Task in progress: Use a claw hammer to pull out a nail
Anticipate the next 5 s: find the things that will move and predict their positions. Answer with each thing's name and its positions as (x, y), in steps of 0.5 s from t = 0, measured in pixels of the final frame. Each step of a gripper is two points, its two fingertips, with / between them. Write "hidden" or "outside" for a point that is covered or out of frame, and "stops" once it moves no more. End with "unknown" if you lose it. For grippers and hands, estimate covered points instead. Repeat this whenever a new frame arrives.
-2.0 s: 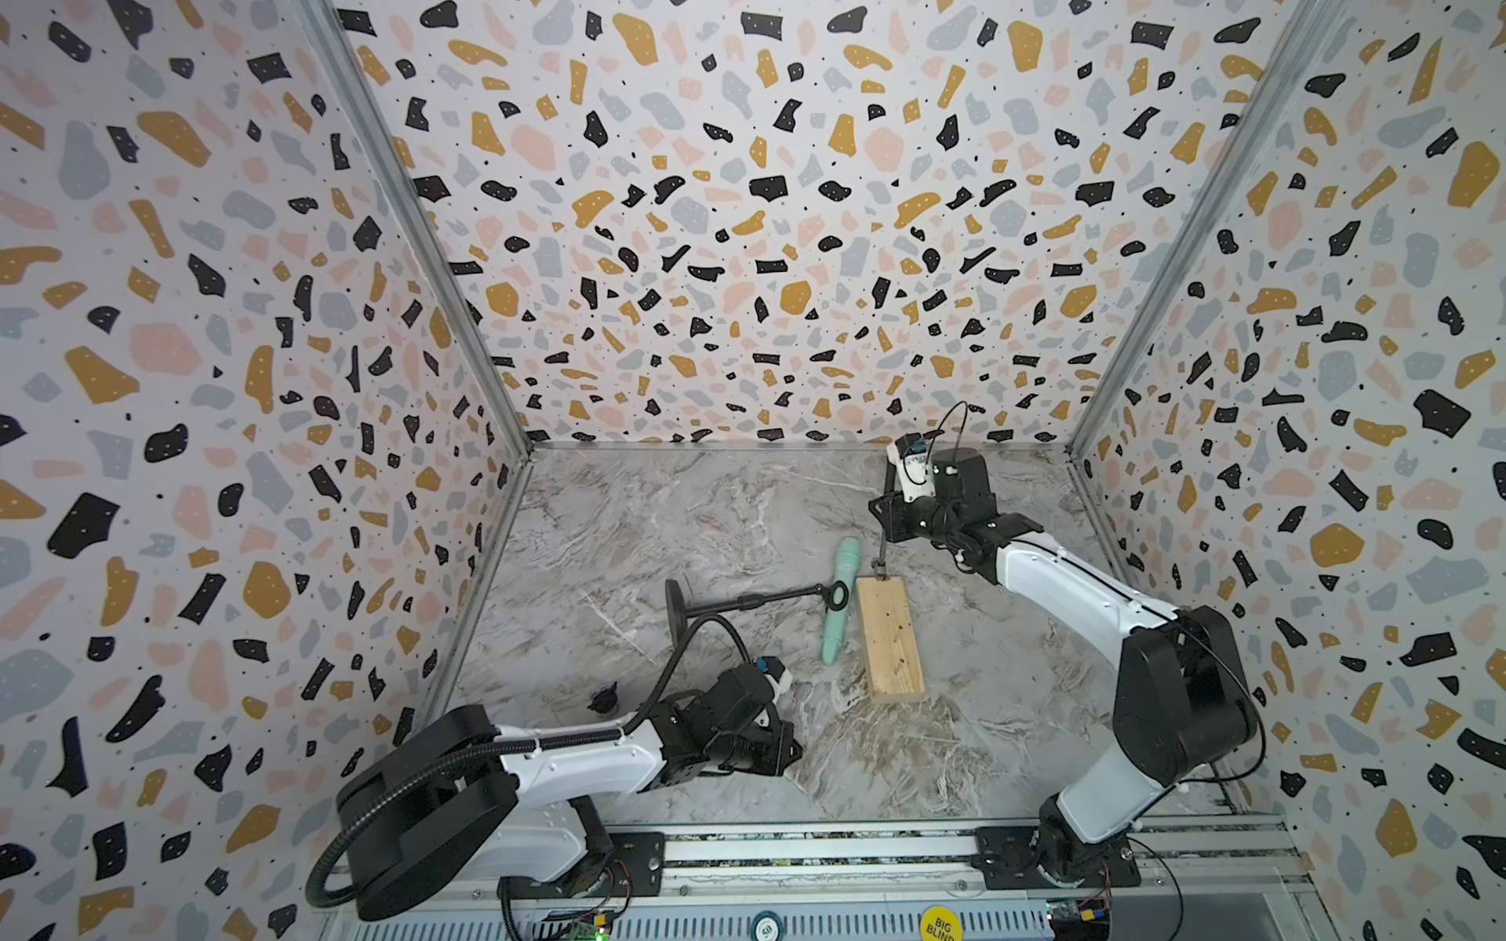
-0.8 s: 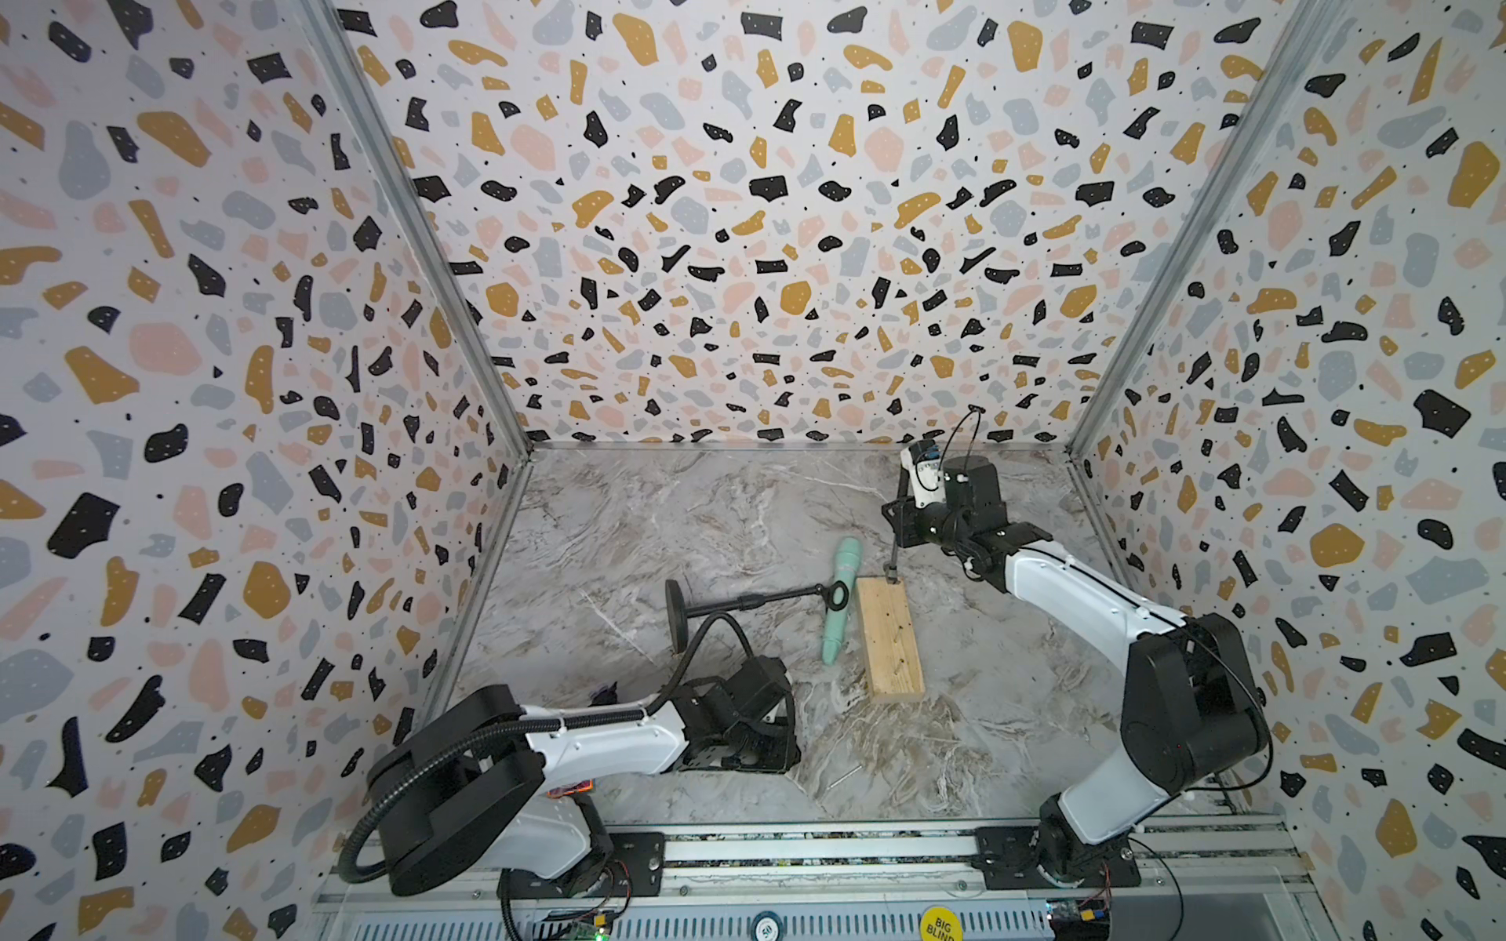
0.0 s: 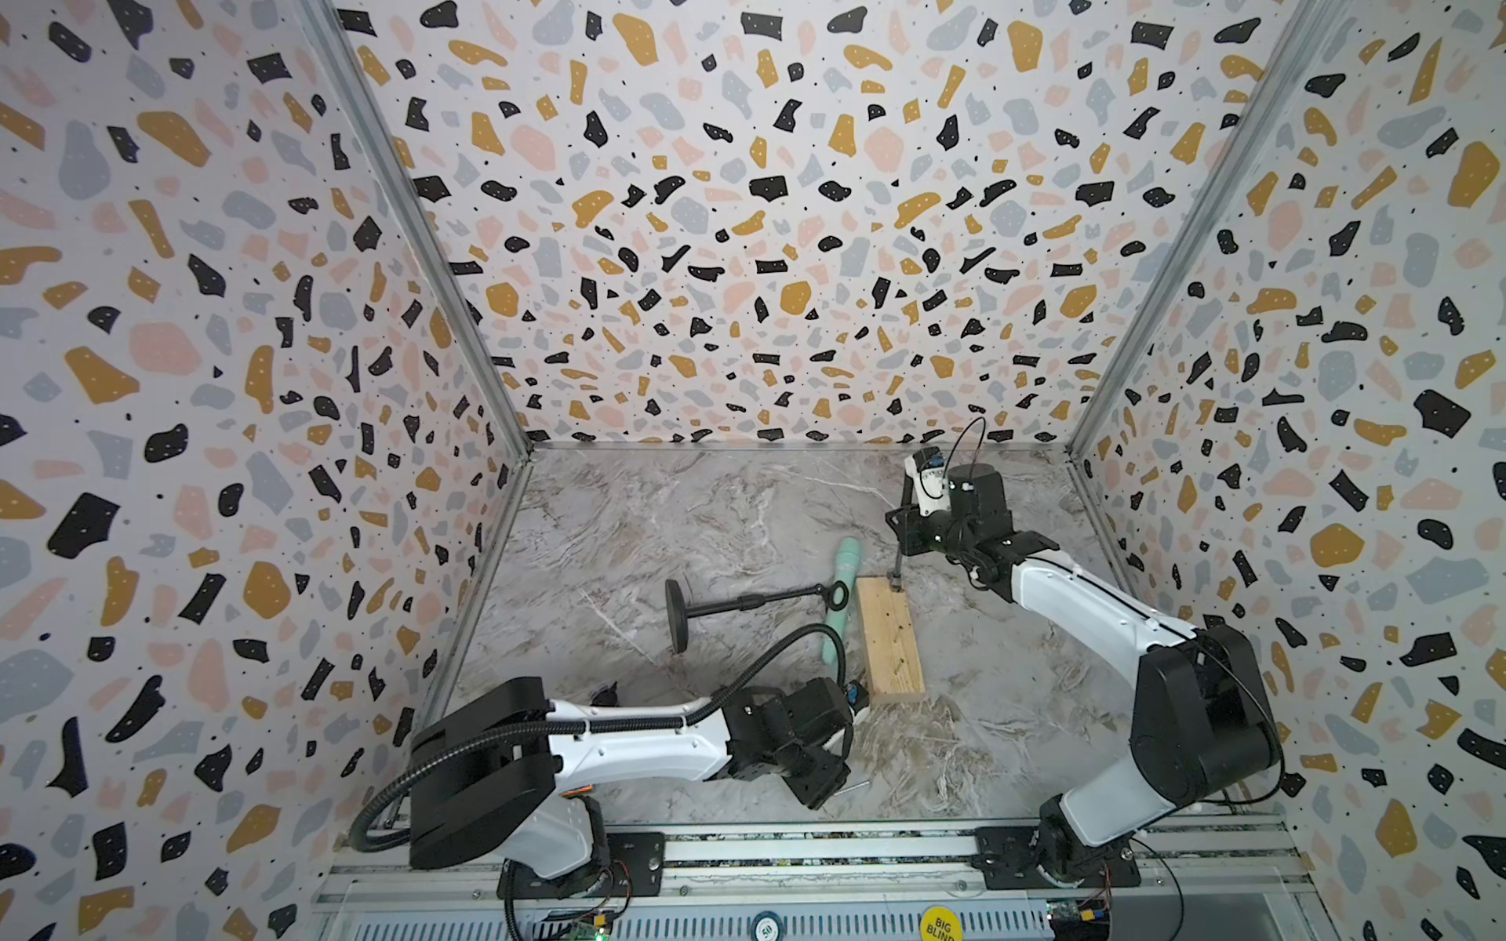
claw hammer with black grip: (901, 532) (904, 534) (904, 536) (904, 539) (904, 539) (904, 539) (906, 543) (904, 568) (904, 586) stops
left gripper: (821, 805)/(845, 779) (845, 753)/(871, 720) (868, 666)/(892, 630) stops
right gripper: (894, 525)/(904, 515) (897, 525)/(906, 515) (897, 527)/(906, 518) (897, 529)/(906, 520) (897, 529)/(906, 520) (897, 530)/(907, 521) (899, 533)/(908, 524) (897, 556)/(906, 547) (897, 572)/(906, 563) stops

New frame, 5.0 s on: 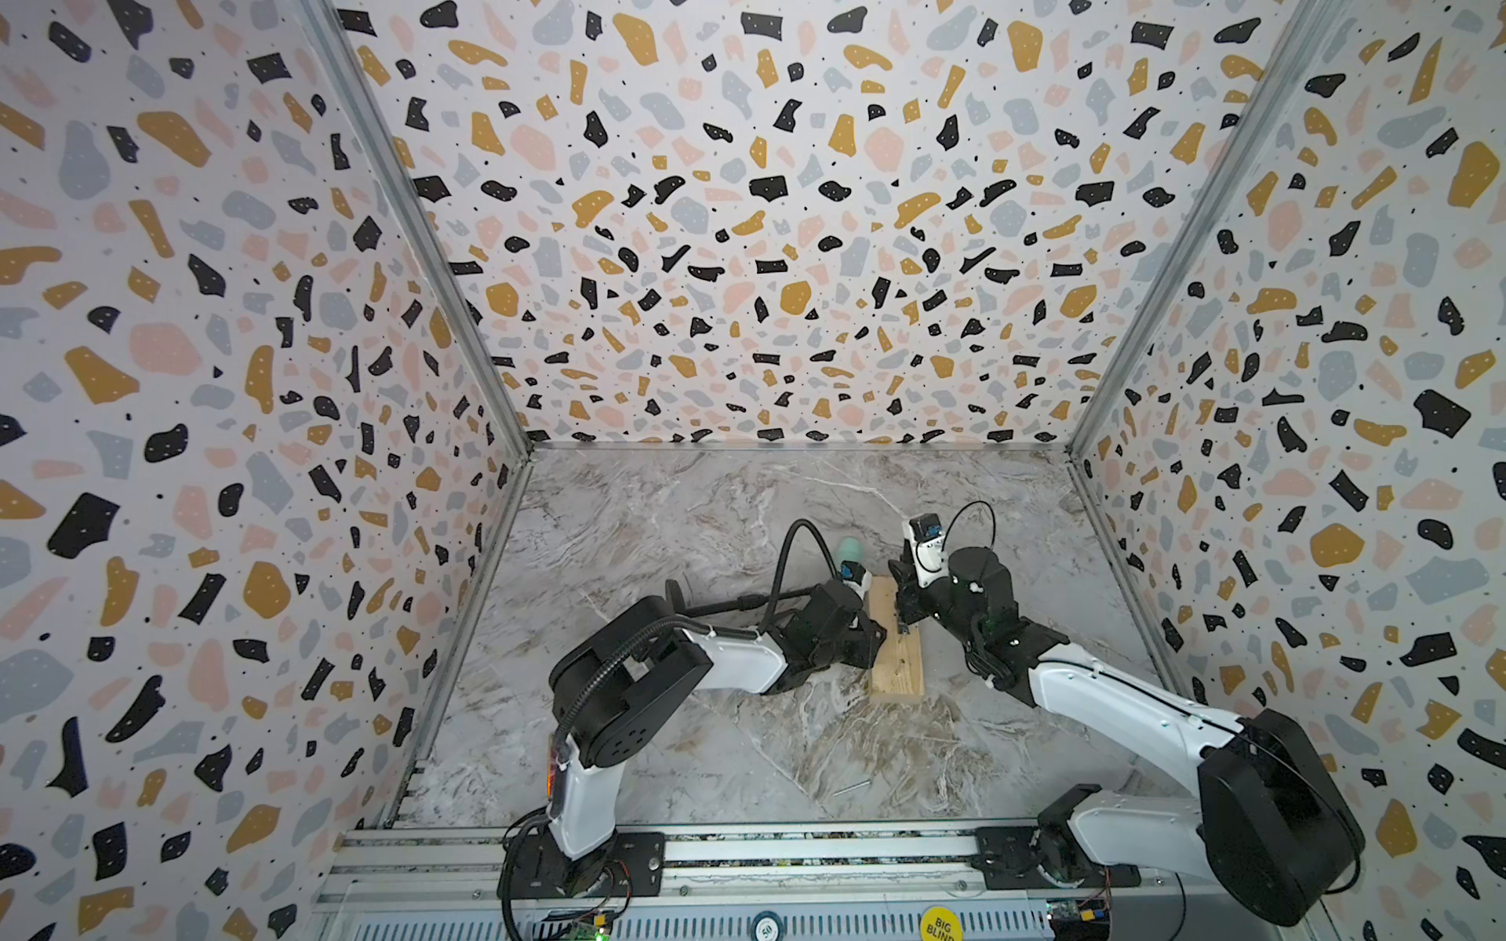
claw hammer with black grip: (904, 586) (905, 578) (908, 568) (910, 565) (913, 565) (913, 566) (910, 557) stops
left gripper: (871, 659)/(887, 633) (873, 659)/(889, 633) (873, 659)/(889, 633) (873, 659)/(889, 633) (874, 660)/(892, 632) (882, 668)/(905, 631) (895, 679)/(924, 650) (898, 665)/(921, 643) (899, 655)/(920, 637) (903, 647)/(918, 635) (908, 643)/(918, 635)
right gripper: (897, 572)/(906, 562) (897, 566)/(906, 557) (898, 558)/(908, 548) (900, 555)/(910, 546) (901, 556)/(913, 546) (901, 557)/(913, 547) (898, 550)/(910, 541) stops

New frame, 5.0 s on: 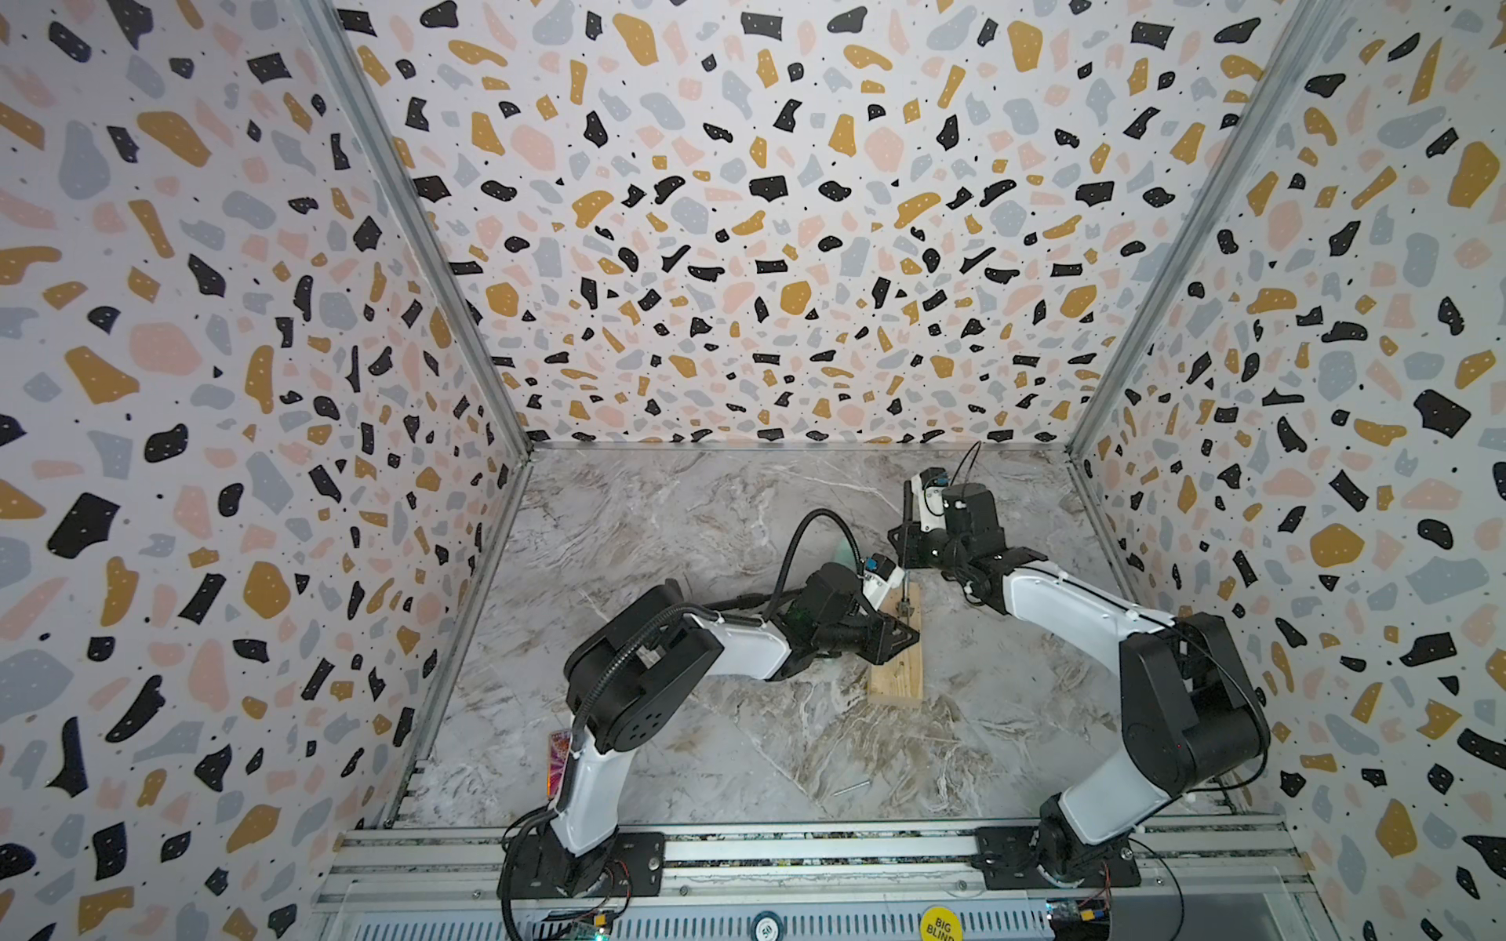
steel nail: (906, 612) (904, 612) (901, 614) hidden hidden hidden (847, 783) stops
left gripper: (908, 642)/(918, 635) (908, 640)/(918, 633) (903, 640)/(913, 633) (864, 650)/(874, 641) (814, 732)/(824, 722) (814, 779)/(824, 769) (824, 783)/(833, 774) (820, 785)/(841, 762) (821, 784)/(844, 756) (844, 747)/(870, 715) (871, 684)/(897, 654)

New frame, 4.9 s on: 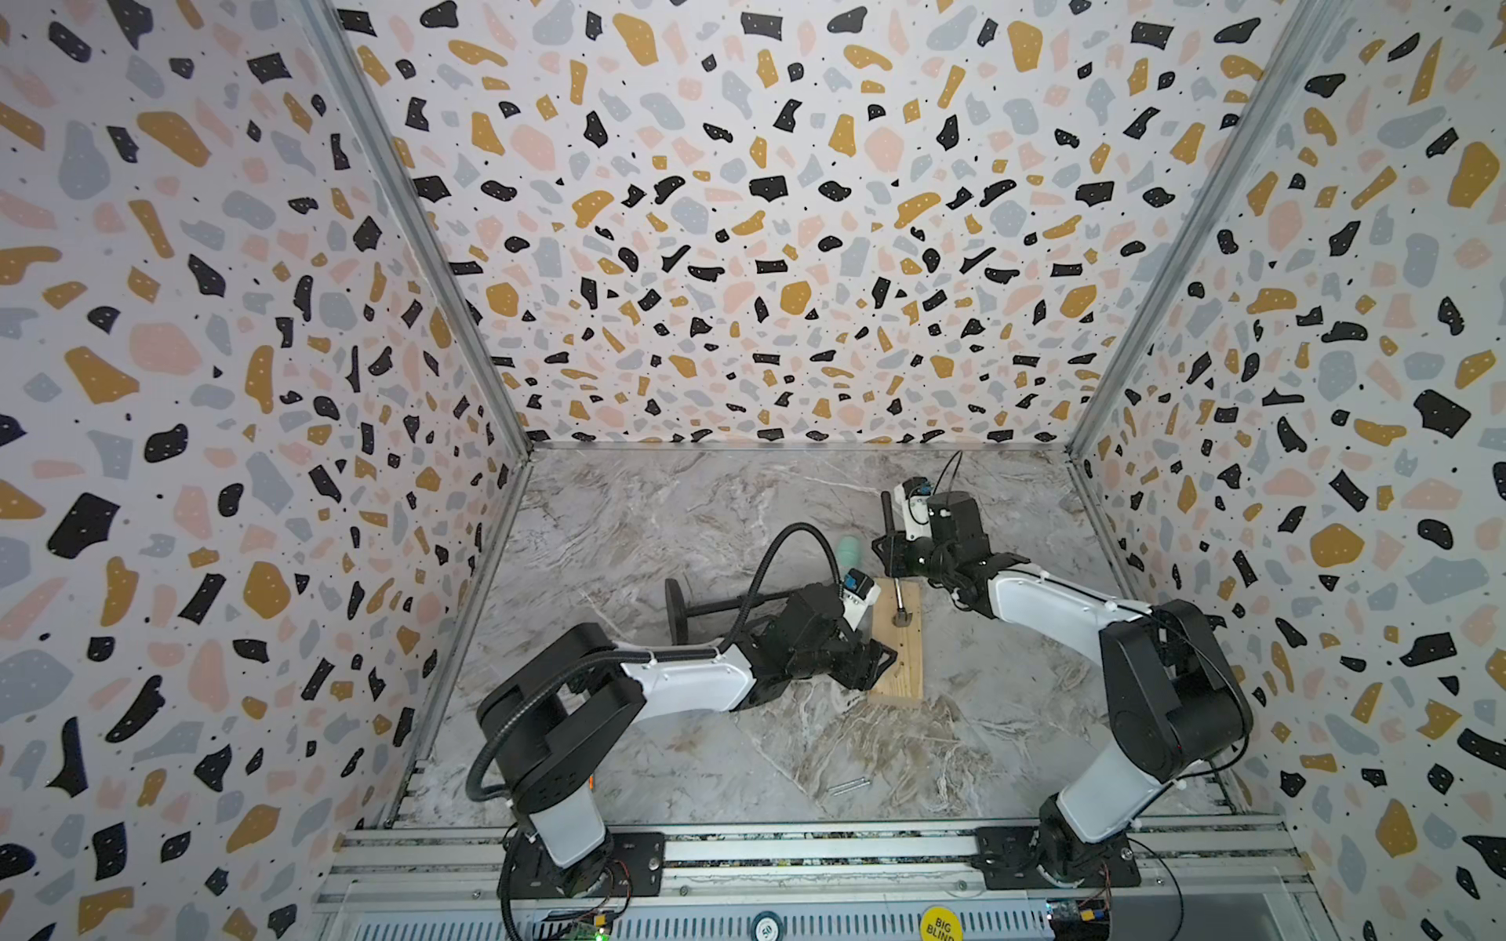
claw hammer with black grip: (894, 558) (894, 559) (896, 560) (898, 561) (899, 571) (906, 591) (908, 606) (908, 617) (906, 626) stops
right gripper: (882, 548)/(894, 539) (882, 550)/(894, 540) (884, 550)/(896, 541) (886, 552)/(898, 543) (888, 563)/(900, 554) (897, 581)/(909, 572) (900, 595)/(912, 587) (901, 607)/(913, 600) (899, 619)/(913, 612) stops

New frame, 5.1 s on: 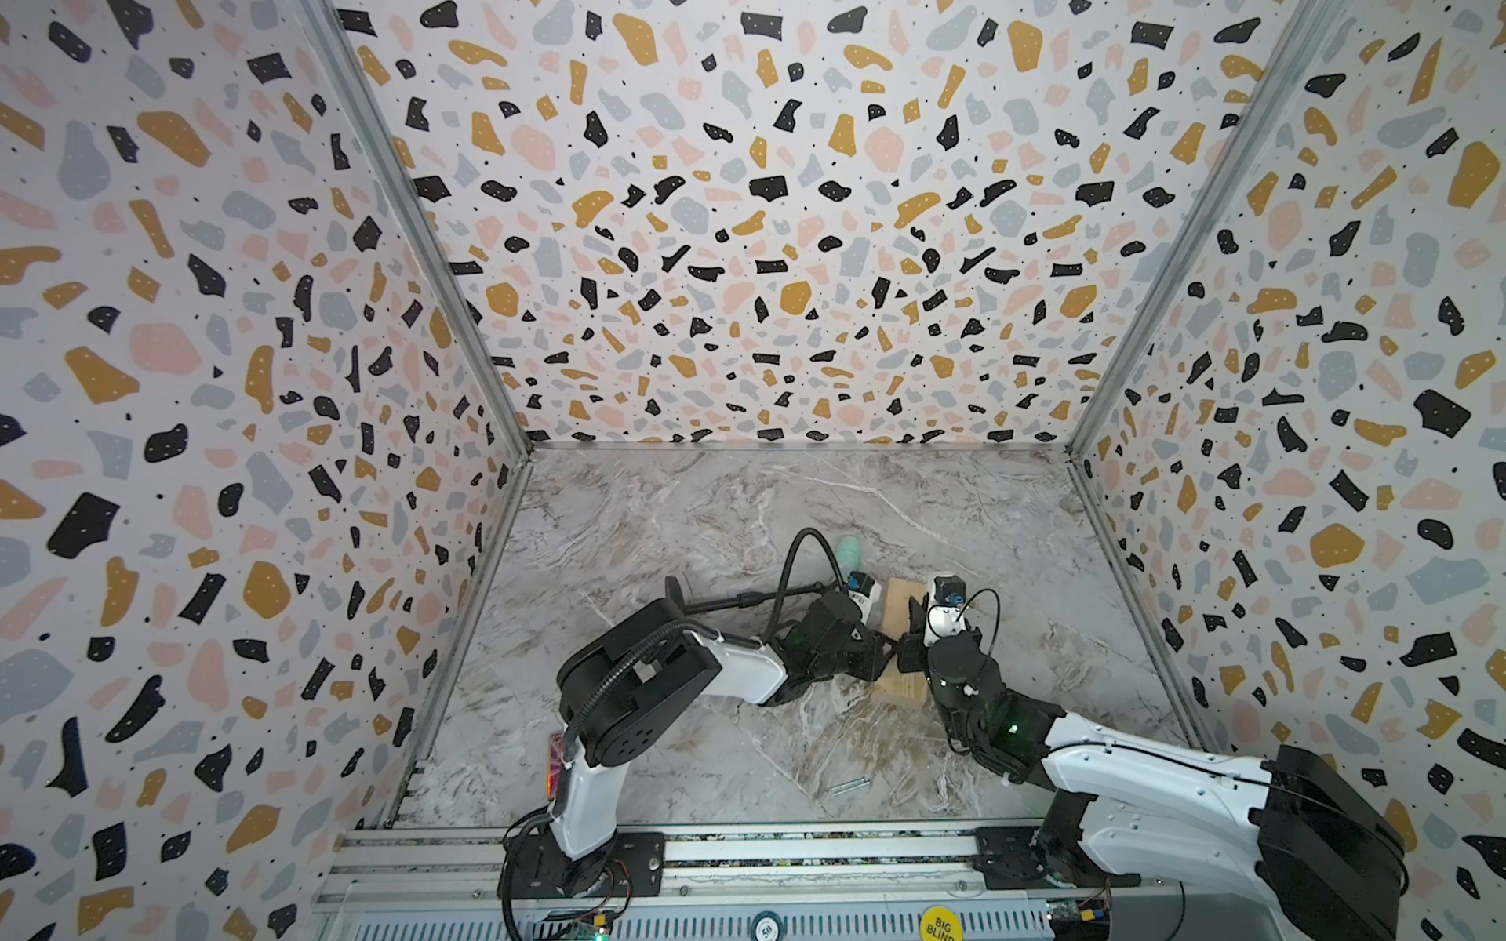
right gripper: (906, 626)/(920, 619) (908, 623)/(922, 616) (910, 610)/(924, 603) (909, 601)/(923, 594) (910, 602)/(924, 595) (912, 602)/(927, 595) (910, 601)/(924, 593) stops

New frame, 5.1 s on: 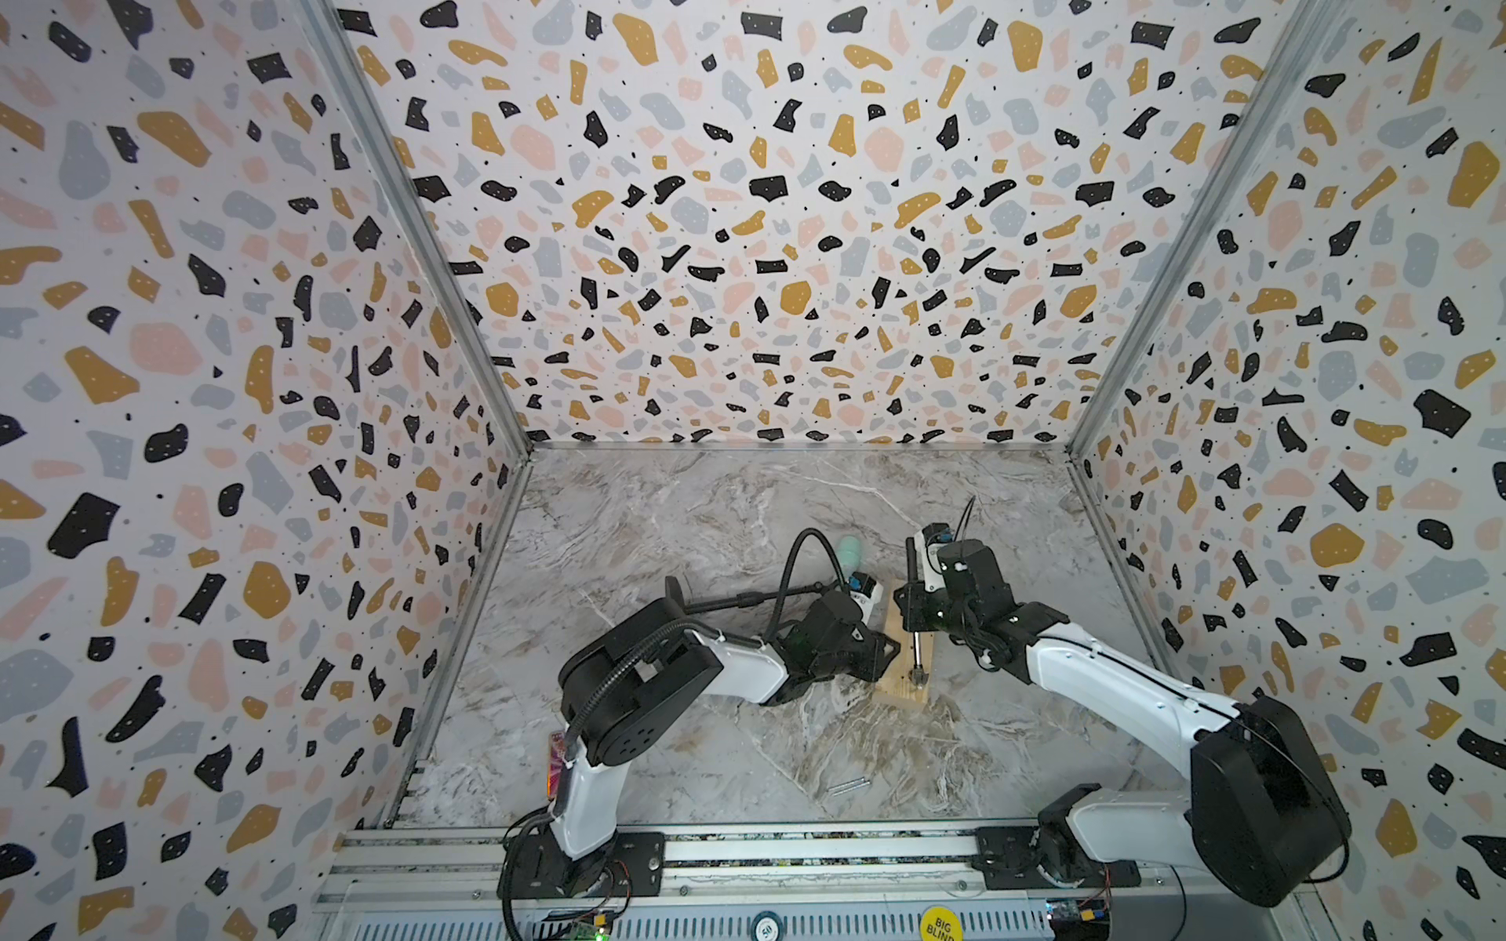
claw hammer with black grip: (913, 612) (920, 619) (921, 612) (922, 606) (929, 590) (958, 575) (963, 585) (988, 596) (1009, 626) (1007, 639) (1002, 642)
left gripper: (880, 673)/(901, 645) (882, 670)/(904, 642) (879, 673)/(900, 643) (876, 675)/(897, 644) (871, 664)/(894, 626) (851, 648)/(874, 597) (867, 672)/(893, 624) (882, 718)/(912, 674) stops
right gripper: (901, 600)/(913, 590) (908, 607)/(920, 598) (908, 601)/(920, 591) (908, 594)/(920, 585) (918, 579)/(930, 570) (951, 558)/(965, 551) (956, 569)/(970, 562) (981, 581)/(995, 574) (998, 607)/(1014, 602) (996, 625)/(1012, 622) (991, 628)/(1009, 626)

